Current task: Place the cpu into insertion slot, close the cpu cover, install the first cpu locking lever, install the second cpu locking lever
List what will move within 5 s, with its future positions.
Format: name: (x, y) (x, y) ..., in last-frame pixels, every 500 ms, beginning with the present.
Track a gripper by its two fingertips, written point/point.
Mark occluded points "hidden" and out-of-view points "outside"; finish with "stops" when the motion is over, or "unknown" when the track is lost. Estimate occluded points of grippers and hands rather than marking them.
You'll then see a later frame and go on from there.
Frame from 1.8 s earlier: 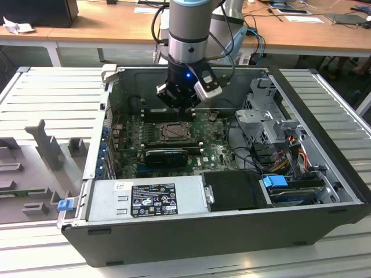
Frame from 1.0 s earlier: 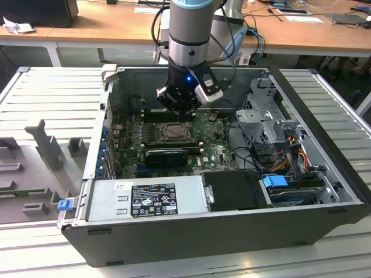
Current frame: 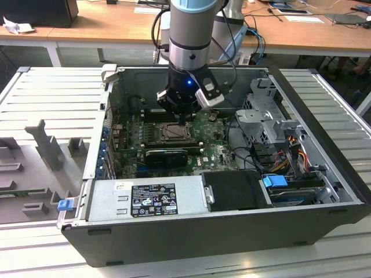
second metal cpu locking lever: (174, 134) (174, 134) (174, 134) (174, 135) (174, 136) (174, 137) (174, 138) (174, 139) (174, 139) stops
gripper: (182, 126)/(182, 126) (182, 130)/(182, 130) (183, 134)/(182, 134) (180, 136)/(180, 136) (172, 137)/(171, 137) (165, 139)/(165, 139) (165, 139)/(165, 139) (165, 139)/(164, 139) (163, 140)/(163, 140) (163, 143)/(163, 143) (160, 145)/(160, 145)

